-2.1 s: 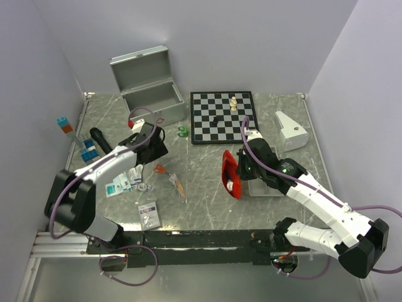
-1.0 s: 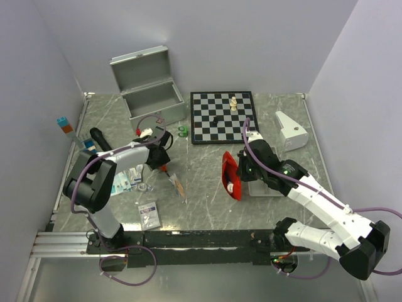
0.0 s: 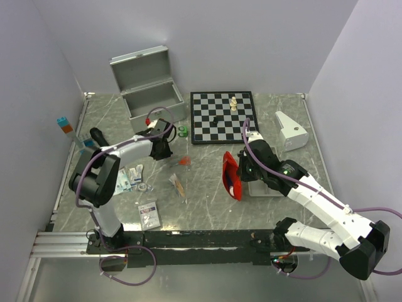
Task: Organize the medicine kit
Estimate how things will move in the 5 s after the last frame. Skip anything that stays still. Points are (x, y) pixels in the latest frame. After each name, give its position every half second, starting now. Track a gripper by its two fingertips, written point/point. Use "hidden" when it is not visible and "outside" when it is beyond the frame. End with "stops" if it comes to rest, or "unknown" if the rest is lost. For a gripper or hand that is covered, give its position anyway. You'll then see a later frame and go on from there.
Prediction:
small orange-handled scissors: (182, 162) (192, 162) (193, 162) (193, 163) (193, 163) (192, 164) (189, 166) (187, 168) (187, 169) (186, 168) (198, 162)
robot's left gripper: (163, 157)/(166, 157) (166, 153)/(172, 151) (184, 158)/(193, 155) (184, 161)/(193, 159) (187, 162)/(196, 160) (185, 163)/(193, 161) (185, 164)/(189, 163) (187, 164)/(187, 164) (187, 165)/(187, 165) (185, 166)/(185, 166) (196, 156)/(196, 156)

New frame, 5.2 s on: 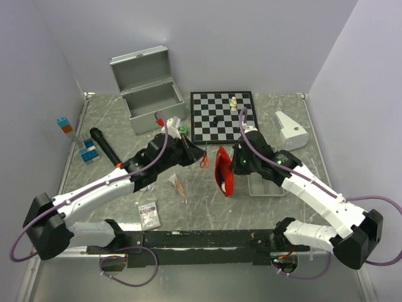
red first-aid pouch: (224, 171) (216, 172) (215, 171) (219, 170) (229, 170) (230, 173) (229, 172) (228, 172) (227, 172) (226, 169) (223, 166)
small orange-handled scissors: (205, 159) (215, 158) (218, 166) (214, 174) hidden hidden hidden hidden hidden hidden hidden
narrow white sachet: hidden hidden (138, 173) (138, 173) hidden (138, 173) (138, 173) (140, 173) (148, 171) (179, 161) (209, 157)
robot's left gripper: (205, 152)/(205, 152) (215, 150)/(215, 150) (219, 158)/(219, 158) (209, 165)/(214, 165) (171, 161)/(188, 153) (133, 177)/(150, 165) (134, 174)/(148, 165) (138, 176)/(149, 170) (147, 172)/(149, 171) (162, 158)/(162, 158) (211, 159)/(212, 159)
robot's right gripper: (230, 168)/(230, 168) (222, 166)/(222, 166) (222, 166)/(222, 166) (223, 165)/(223, 165) (234, 165)/(234, 165) (236, 170)/(236, 170) (234, 170)/(234, 170) (233, 169)/(233, 169) (233, 170)/(233, 170) (233, 170)/(233, 170) (228, 162)/(228, 162)

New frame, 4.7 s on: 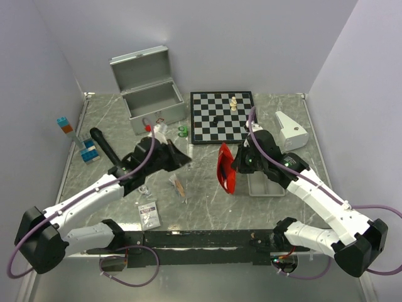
narrow white sachet: (190, 157) (213, 157) (220, 158) (219, 161) hidden hidden hidden hidden hidden hidden hidden
white sachet with blue stripe: hidden hidden (133, 177) (133, 177) hidden hidden (133, 177) (134, 177) (146, 171) (161, 163) (186, 160)
teal and white packet: hidden hidden (118, 185) (118, 185) hidden hidden (118, 187) (118, 187) (123, 185) (128, 184) hidden
robot's left gripper: (189, 159)/(190, 158) (219, 159)/(219, 159) (221, 161)/(221, 161) (215, 166)/(217, 166) (211, 168)/(217, 168) (140, 172)/(157, 160) (127, 179)/(143, 167) (129, 181)/(143, 172) (139, 174)/(143, 171) (150, 165)/(150, 165) (185, 163)/(185, 163)

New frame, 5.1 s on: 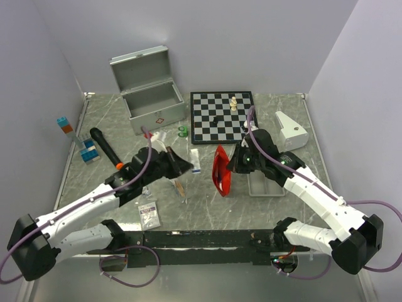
white sachet with blue stripe: (195, 161) (210, 164) (219, 166) (221, 165) (222, 164) (223, 163) (223, 164) (224, 168) (225, 173) (223, 175) (222, 176)
robot's left gripper: (192, 165)/(192, 165) (217, 171)/(217, 171) (215, 169)/(215, 169) (213, 166)/(215, 166) (213, 160)/(219, 160) (221, 169)/(223, 169) (215, 165)/(220, 165) (218, 160)/(223, 160) (144, 169)/(160, 157) (125, 189)/(137, 172) (128, 186)/(137, 173)

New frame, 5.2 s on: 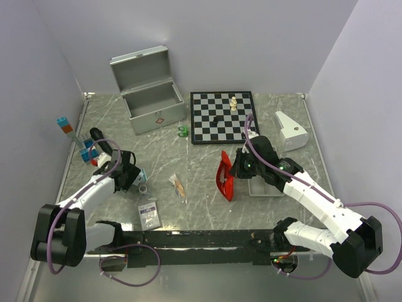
small tape roll in clear wrap: (143, 189) (143, 189) hidden hidden (178, 160) (222, 165) (224, 163) (222, 166) (224, 169) stops
robot's left gripper: (130, 184)/(137, 173) (133, 181)/(143, 168) (140, 193)/(152, 184) (146, 190)/(147, 189) (169, 162)/(171, 162) (226, 166)/(227, 166) (221, 163)/(223, 164) (218, 163)/(225, 164) (215, 161)/(222, 163) (226, 171)/(226, 171) (227, 175)/(227, 175)

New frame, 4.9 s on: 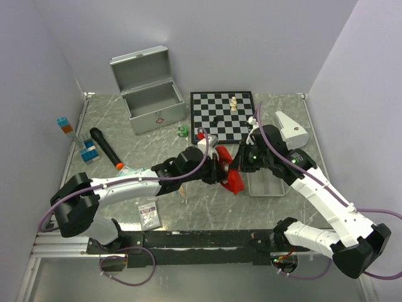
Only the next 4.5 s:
red first-aid pouch: (229, 171) (225, 171) (219, 180) (213, 189) (210, 198) (211, 203) (211, 205) (210, 205) stops
small tape roll in clear wrap: (225, 169) (222, 170) (216, 181) (210, 191) (209, 203) (210, 210) (209, 209) stops
robot's left gripper: (227, 175)/(227, 175) (219, 156)/(221, 156) (195, 148)/(201, 150) (179, 161)/(191, 172) (190, 169)/(197, 186) (197, 175)/(200, 190) (198, 172)/(198, 190) (202, 181)/(200, 192) (202, 184)/(200, 190) (202, 181)/(199, 189)
robot's right gripper: (230, 166)/(230, 166) (232, 167)/(232, 167) (229, 171)/(229, 171) (217, 184)/(217, 184) (213, 192)/(213, 192) (215, 197)/(215, 197) stops

